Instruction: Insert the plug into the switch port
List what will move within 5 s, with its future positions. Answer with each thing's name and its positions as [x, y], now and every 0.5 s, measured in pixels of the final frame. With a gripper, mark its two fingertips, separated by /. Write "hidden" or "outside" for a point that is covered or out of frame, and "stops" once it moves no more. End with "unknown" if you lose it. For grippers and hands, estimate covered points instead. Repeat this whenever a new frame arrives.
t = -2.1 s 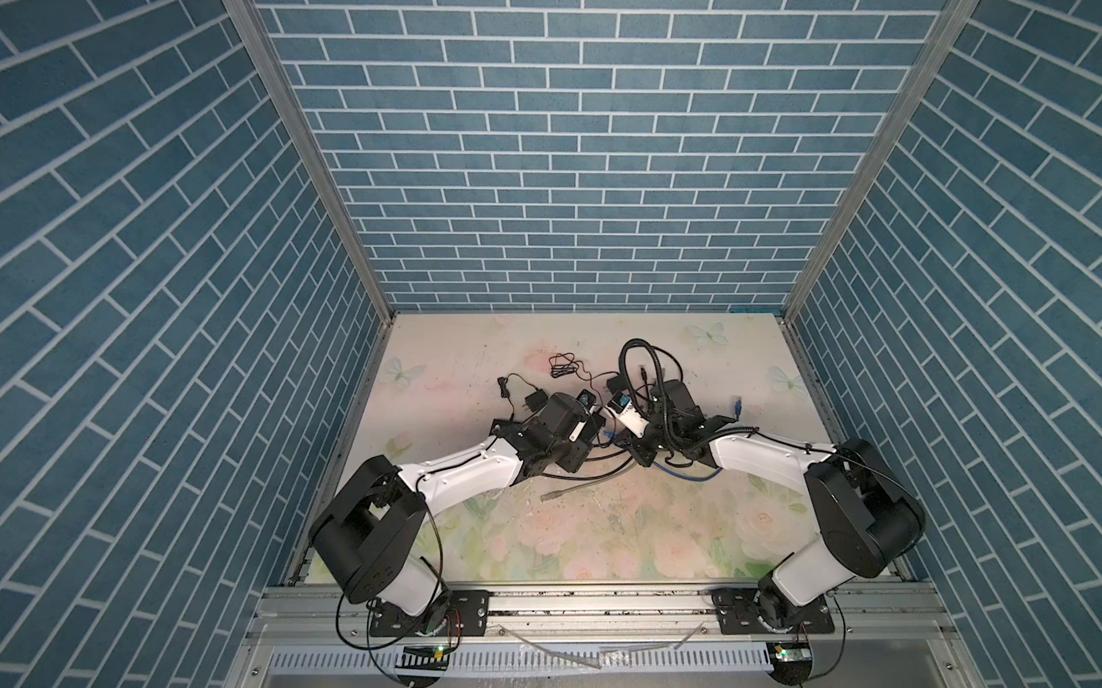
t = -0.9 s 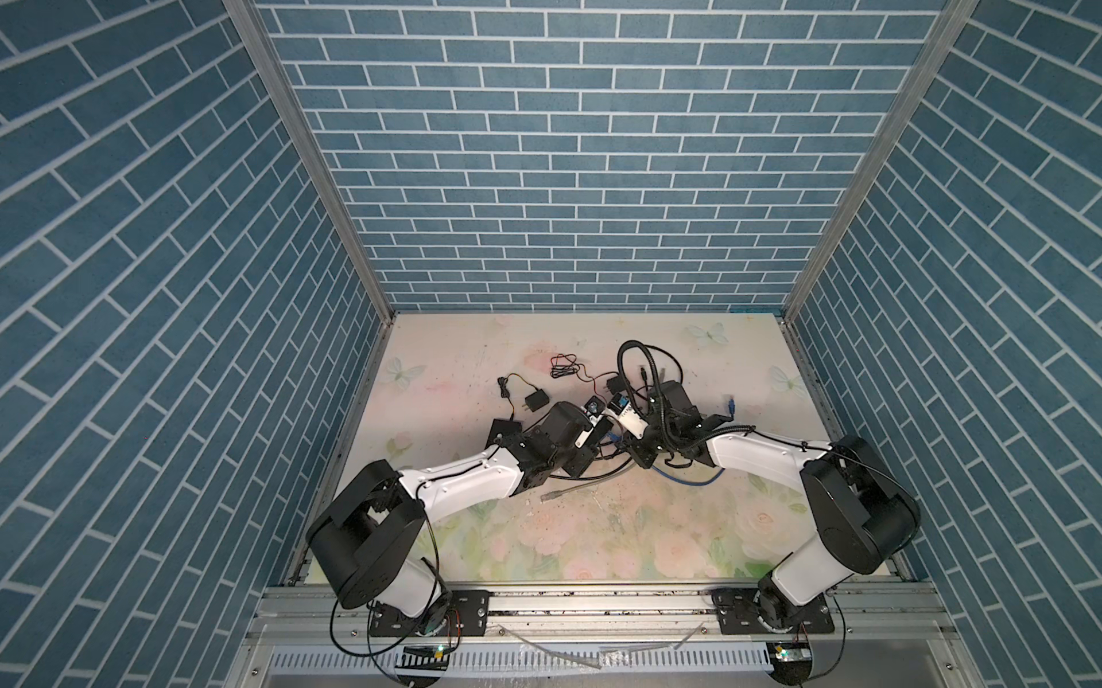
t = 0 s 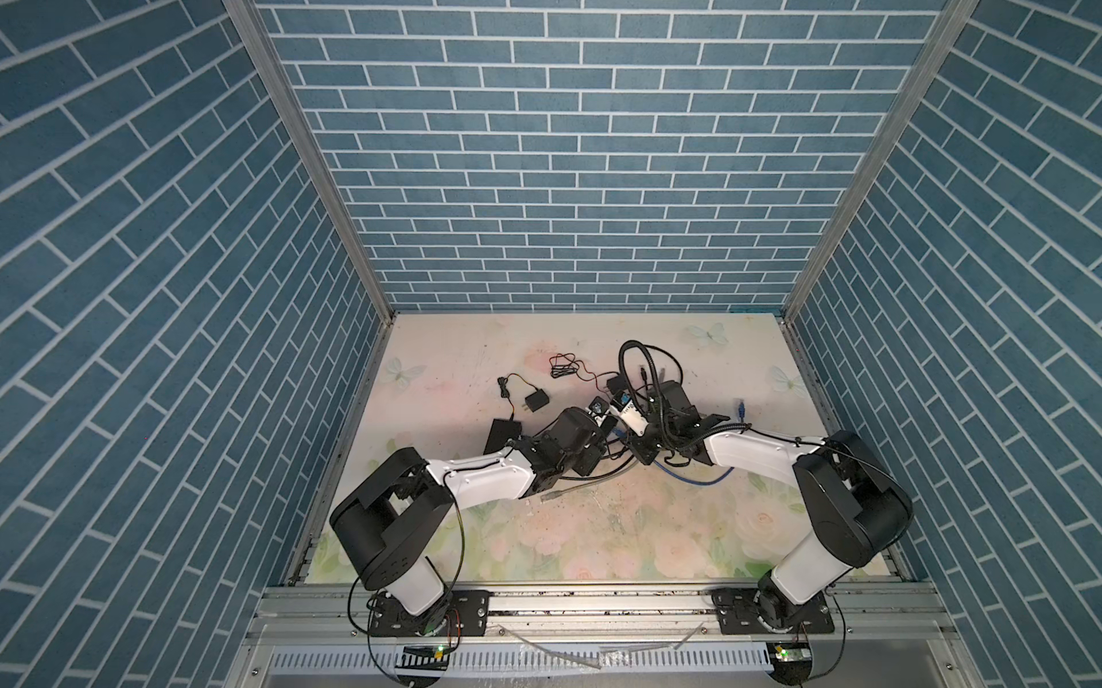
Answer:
grey ethernet cable: [641, 459] [641, 459] [641, 459] [641, 459] [641, 459] [641, 459] [641, 459] [641, 459] [641, 459] [654, 452] [668, 449]
robot's left gripper: [579, 430]/[602, 448] [572, 437]/[597, 451] [562, 435]/[587, 448] [552, 406]/[591, 423] [491, 414]/[536, 418] [474, 429]/[520, 429] [473, 433]/[520, 433] [474, 432]/[520, 434] [479, 435]/[524, 439] [492, 432]/[535, 442] [543, 434]/[581, 455]
robot's right gripper: [620, 439]/[622, 437] [612, 406]/[620, 396] [623, 414]/[630, 403] [615, 445]/[618, 432] [597, 484]/[595, 473] [562, 496]/[559, 485] [558, 504]/[555, 494] [557, 503]/[554, 496] [561, 503]/[560, 500] [586, 477]/[587, 474] [614, 455]/[616, 453]

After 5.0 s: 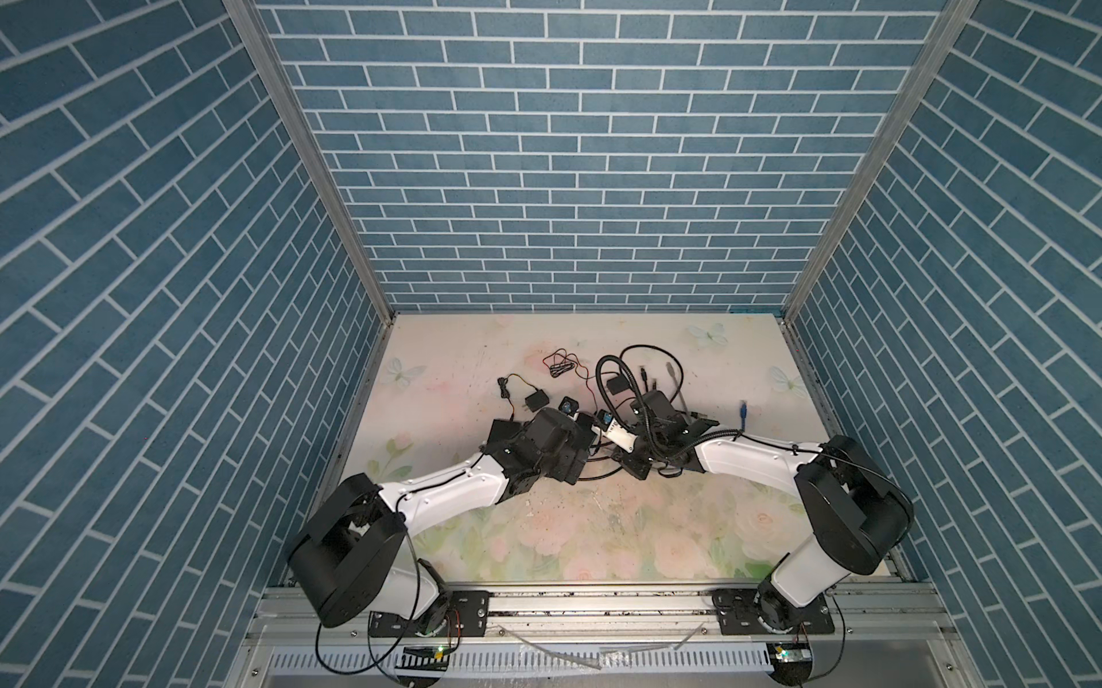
robot's left gripper: [542, 434]/[581, 455] [554, 436]/[590, 460] [552, 451]/[585, 472] stops
robot's right gripper: [614, 455]/[616, 453] [619, 450]/[621, 448] [609, 449]/[611, 447] [604, 453]/[605, 451] [604, 457]/[605, 455] [602, 456]/[603, 454] [598, 454]/[600, 452] [597, 455]/[599, 452] [594, 451]/[595, 449] stops

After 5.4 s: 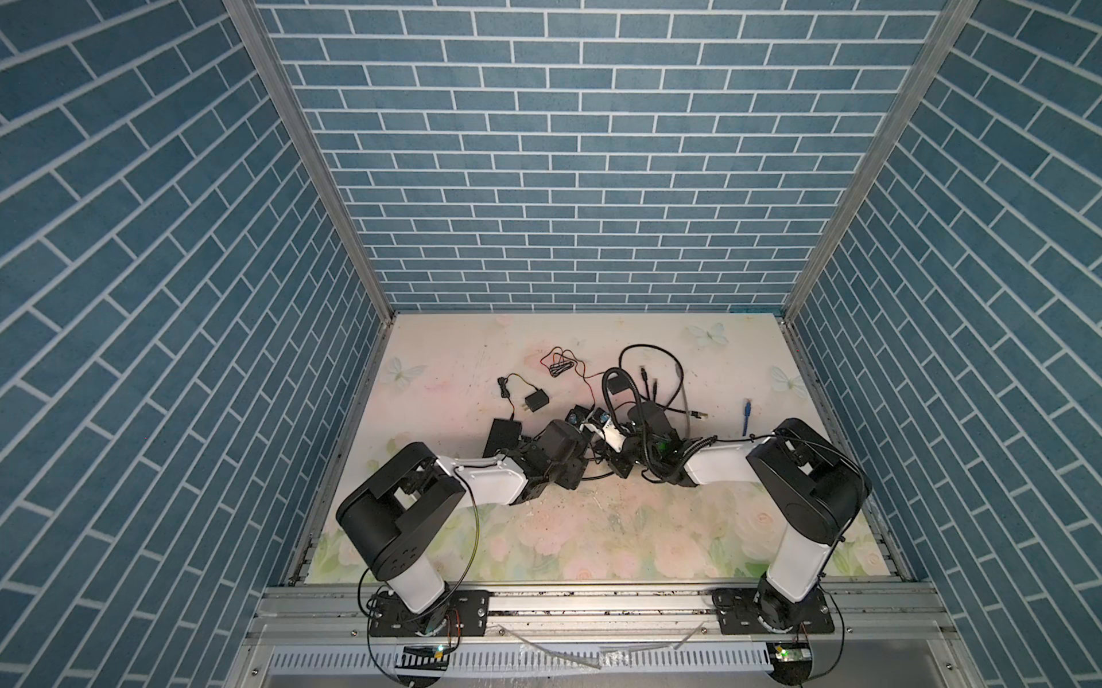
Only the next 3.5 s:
robot's left gripper: [559, 451]/[585, 466] [555, 458]/[590, 478] [549, 434]/[585, 456] [448, 419]/[498, 423] [409, 446]/[457, 440] [416, 424]/[460, 418] [426, 413]/[468, 410] [425, 406]/[467, 404]
robot's right gripper: [592, 448]/[594, 446] [592, 454]/[593, 451] [604, 442]/[611, 433] [667, 401]/[682, 392] [737, 429]/[755, 427] [740, 414]/[758, 414] stops

